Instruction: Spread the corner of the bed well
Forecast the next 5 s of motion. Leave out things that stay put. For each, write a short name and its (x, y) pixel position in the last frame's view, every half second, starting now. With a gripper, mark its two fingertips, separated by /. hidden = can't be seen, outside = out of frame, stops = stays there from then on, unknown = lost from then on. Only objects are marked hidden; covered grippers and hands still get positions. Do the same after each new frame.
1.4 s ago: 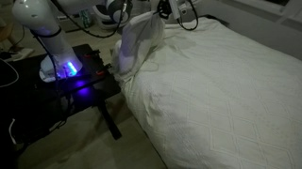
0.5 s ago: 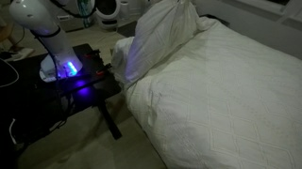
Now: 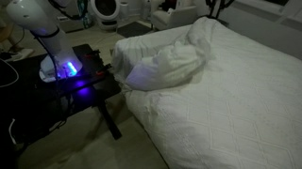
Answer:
gripper: (216, 18)/(211, 18) (224, 14)/(208, 13) (203, 14)/(189, 9) (190, 23)/(180, 17) (176, 31)/(169, 25) (171, 37)/(165, 34) (177, 43)/(171, 43) (184, 48)/(179, 50) (187, 55)/(181, 56) (191, 58)/(185, 59) (189, 63)/(186, 62)

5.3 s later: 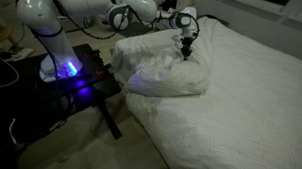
white duvet: (221, 95) (221, 95) (220, 94) (220, 93) (219, 92) (218, 91) (218, 91) (216, 90) (214, 88) (212, 87) (210, 87)
gripper: (185, 61)/(185, 61) (185, 52)/(185, 52) (181, 39)/(180, 39) (171, 31)/(171, 31) (160, 26)/(160, 25) (149, 21)/(149, 21) (138, 16)/(138, 16) (129, 11)/(128, 10) (120, 3)/(120, 2) outside outside

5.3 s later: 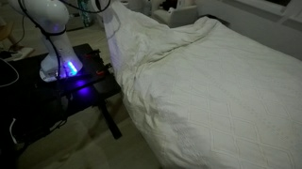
gripper: outside outside outside outside outside outside outside (95, 2)/outside (104, 3)/outside (112, 2)/outside outside

